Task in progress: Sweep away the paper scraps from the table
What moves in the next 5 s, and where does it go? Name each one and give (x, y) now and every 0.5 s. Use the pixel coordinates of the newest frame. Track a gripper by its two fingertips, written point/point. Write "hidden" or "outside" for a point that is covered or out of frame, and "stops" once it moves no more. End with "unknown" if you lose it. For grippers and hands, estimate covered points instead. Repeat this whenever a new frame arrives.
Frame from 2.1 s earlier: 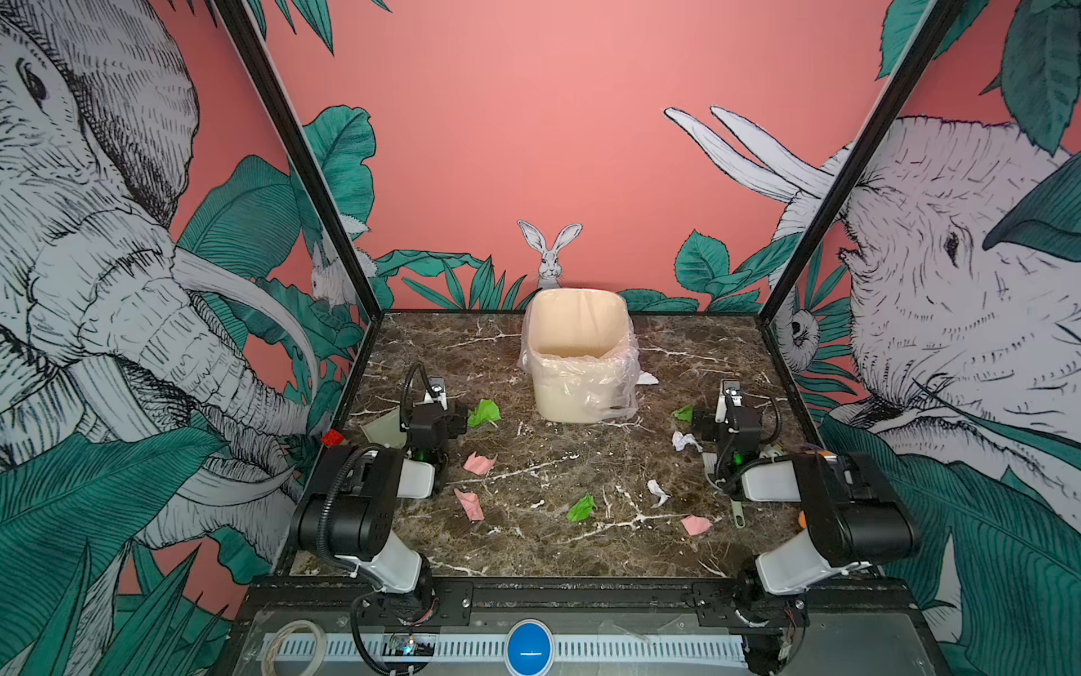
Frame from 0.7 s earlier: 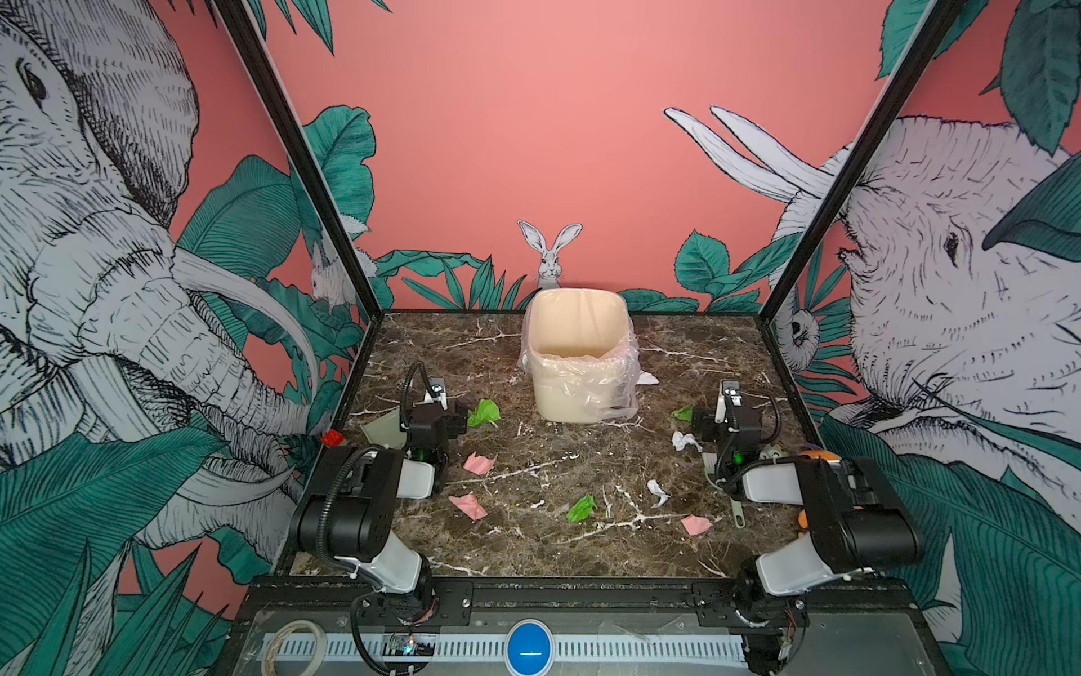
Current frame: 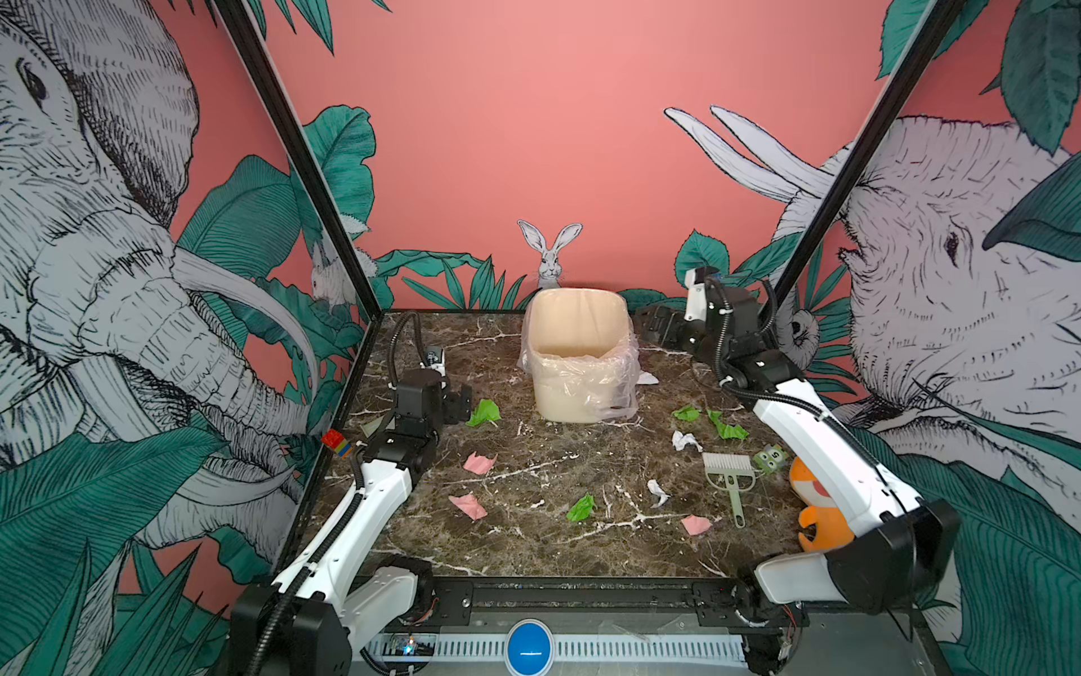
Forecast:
cream bin with plastic liner: (579, 353) (579, 353) (554, 348) (542, 343) (542, 343) (542, 343) (543, 343) (542, 343) (514, 337) (488, 331) (477, 333)
robot's left gripper: (415, 385)/(461, 386) (419, 382)/(465, 382) (419, 371)/(465, 369) (440, 325)/(486, 323) (481, 325)/(501, 323) (494, 327)/(503, 326) (496, 326)/(496, 326) (495, 324)/(495, 324) (477, 317)/(477, 317) (432, 327)/(432, 327) (422, 330)/(423, 330)
robot's right gripper: (638, 312)/(676, 319) (593, 342)/(628, 356) (564, 333)/(596, 347) (558, 317)/(593, 327) (613, 315)/(654, 323) (619, 328)/(661, 335) stops

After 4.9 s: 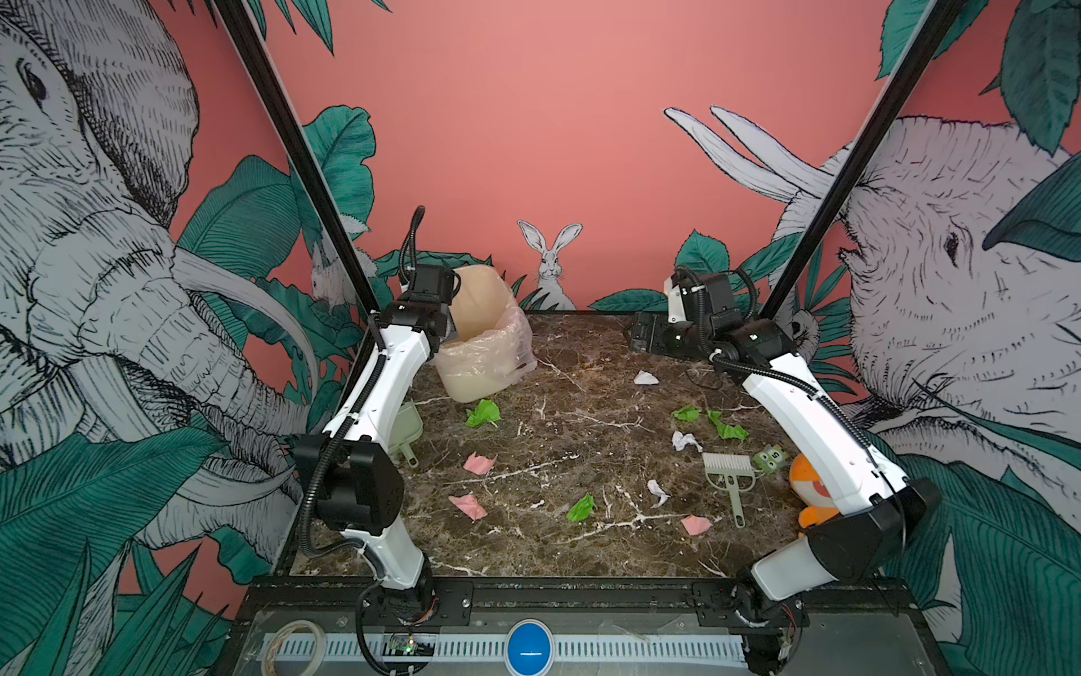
pale green hand brush: (730, 480) (730, 480) (730, 480) (730, 480) (730, 480) (730, 480) (728, 480) (725, 477) (725, 475) (724, 462) (720, 438)
robot's left gripper: (422, 330)/(422, 330) (403, 326)/(425, 318) (387, 321)/(433, 309) (477, 345)/(526, 355) (541, 389)/(582, 405) (546, 394)/(585, 410) (543, 398)/(582, 414) (542, 398)/(581, 415) (539, 399)/(579, 415) (539, 399)/(579, 415) (558, 401)/(597, 416)
robot's right gripper: (626, 330)/(668, 338) (626, 331)/(668, 338) (635, 344)/(678, 349) (701, 425)/(747, 441) (716, 473)/(753, 505) (710, 481)/(747, 513) (695, 477)/(730, 507) (704, 495)/(735, 514) (714, 503)/(728, 511) (718, 506)/(724, 509) (714, 472)/(721, 474)

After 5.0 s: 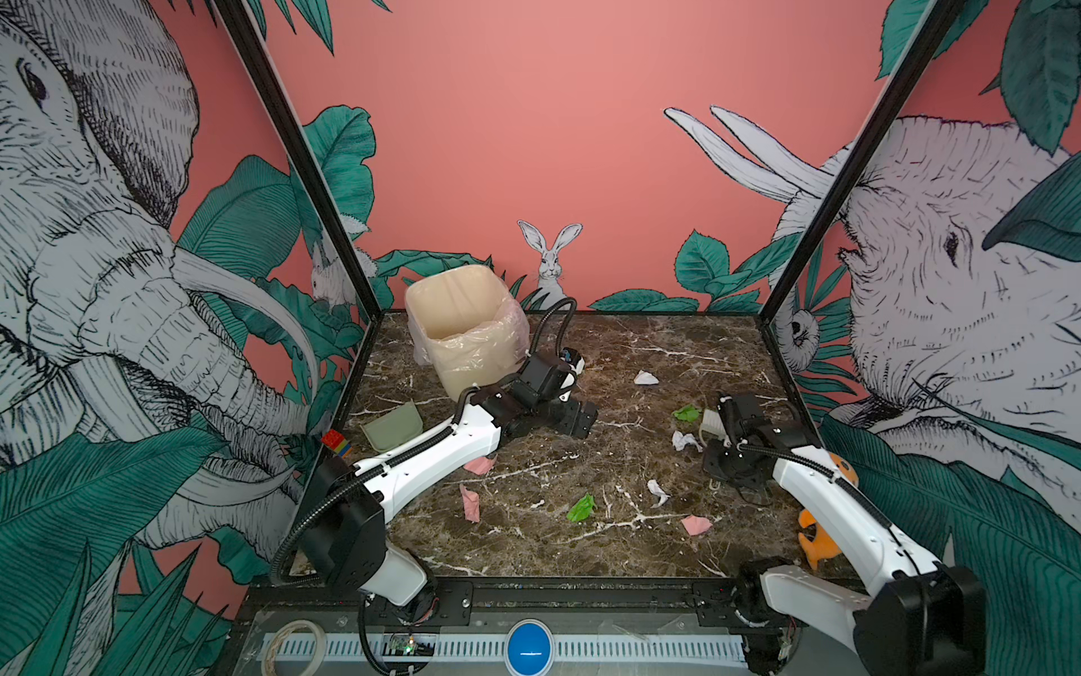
pale green hand brush: (720, 438) (664, 382) (637, 373) (625, 373) (615, 366) (613, 311) (615, 291) stops
robot's left gripper: (559, 401)/(597, 416) (594, 393)/(623, 392) (611, 387)/(626, 385) (620, 378)/(628, 377) (617, 371)/(618, 371) (606, 310)/(607, 310) (608, 291)/(609, 291) stops
robot's right gripper: (714, 472)/(721, 474) (670, 423)/(676, 424) (640, 417)/(647, 416) (629, 418)/(635, 418) (619, 415)/(650, 411) (632, 382)/(657, 386) (644, 334)/(646, 340) stops

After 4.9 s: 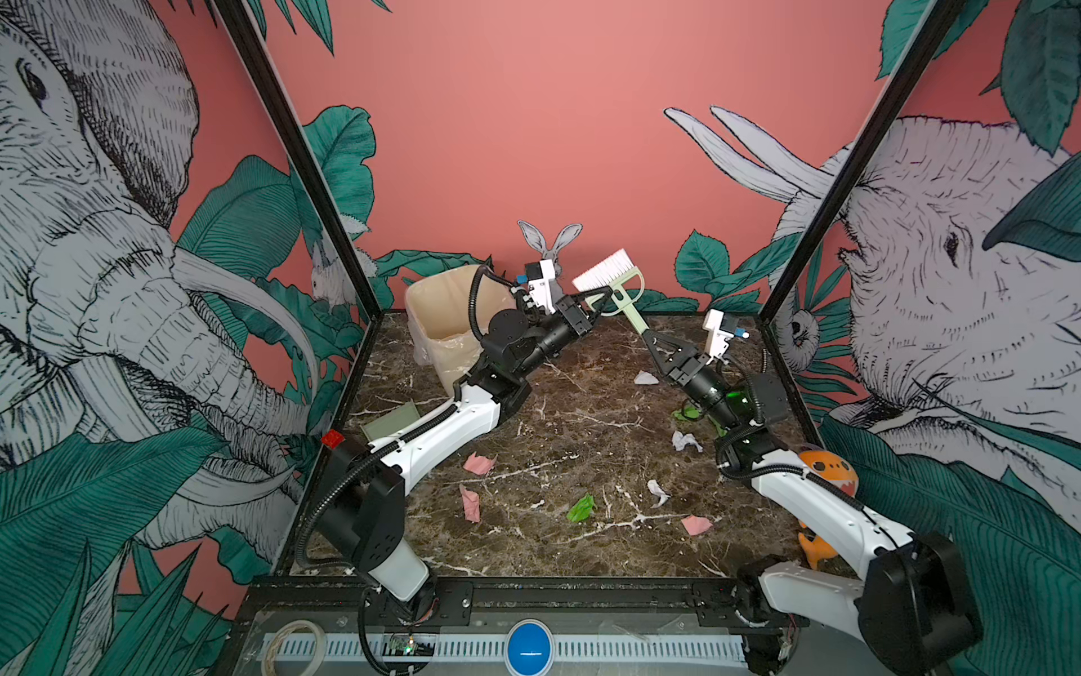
pale green hand brush: (615, 289) (617, 296) (628, 329) (646, 376) (655, 396) (657, 398) stops
robot's left gripper: (610, 291)/(611, 290) (607, 297)/(614, 289) (580, 315)/(604, 306) (486, 393)/(528, 386) (406, 466)/(449, 438) (392, 484)/(431, 454) (398, 470)/(425, 450) (404, 461)/(426, 445) (406, 462)/(423, 450) stops
robot's right gripper: (644, 333)/(643, 334) (644, 334)/(643, 334) (657, 355)/(657, 355) (674, 399)/(675, 400) (680, 411)/(681, 412) (681, 415)/(683, 415) (687, 419)/(688, 419) stops

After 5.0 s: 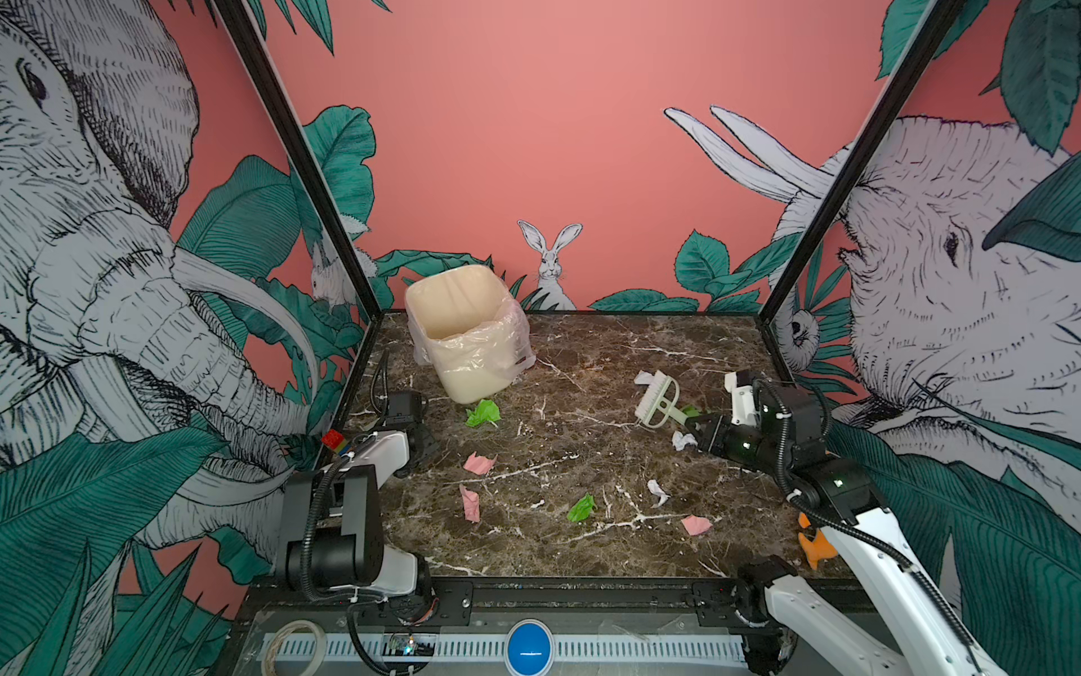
pale green hand brush: (662, 402) (662, 402) (661, 407) (665, 417) (669, 426) (675, 438) (684, 450) (692, 463) (691, 469) (688, 473) (683, 468)
pale green dustpan: hidden hidden hidden hidden (542, 461) (556, 469) (583, 483) (609, 497) (619, 500) stops
robot's left gripper: (410, 455)/(417, 450) (411, 456)/(416, 451) (412, 455)/(417, 450) (441, 461)/(448, 458) (486, 488)/(493, 489) (534, 493)/(540, 497) (569, 492)/(573, 499) (574, 501)/(577, 508) (582, 504)/(584, 511) stops
robot's right gripper: (687, 421)/(689, 422) (687, 421)/(689, 422) (684, 422)/(686, 423) (680, 423)/(682, 423) (684, 434)/(685, 434) (703, 455)/(705, 456) (726, 480)/(728, 481) (712, 473)/(714, 473) (702, 471)/(705, 471) (700, 471)/(702, 471) (692, 464)/(694, 463)

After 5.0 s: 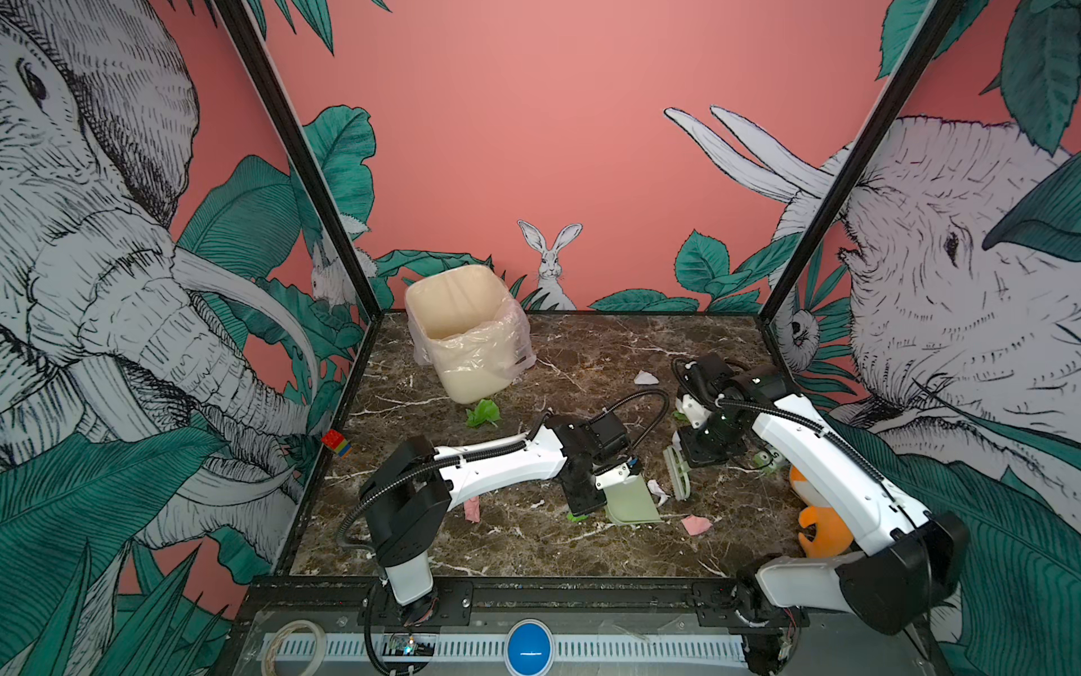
pale green hand brush: (682, 468) (681, 468) (681, 470) (679, 472) (677, 473) (674, 475) (657, 479) (659, 472) (669, 460) (674, 450) (678, 440)
pale green dustpan: (627, 499) (622, 500) (625, 499) (623, 499) (622, 500) (622, 502) (622, 502) (622, 500) (619, 477) (616, 440) (609, 401)
white paper scrap: (657, 492) (657, 492) (657, 492) (657, 492) (657, 493) (655, 493) (635, 495) (626, 493) (622, 471) (617, 435) (609, 399)
robot's left gripper: (589, 502)/(592, 509) (586, 505)/(589, 512) (589, 502)/(592, 509) (588, 503)/(591, 509) (587, 505)/(589, 511) (586, 507)/(588, 513) (586, 507)/(588, 513) (586, 506)/(589, 513) (591, 488)/(594, 494) (582, 458)/(586, 464) (571, 425)/(576, 430)
robot's right gripper: (692, 463)/(694, 463) (691, 460)/(693, 460) (691, 462)/(693, 461) (689, 463)/(691, 463) (686, 464)/(688, 464) (682, 467)/(684, 466) (656, 471)/(658, 471) (679, 460)/(681, 460) (689, 456)/(691, 455) (699, 441)/(700, 441) (697, 436)/(699, 436)

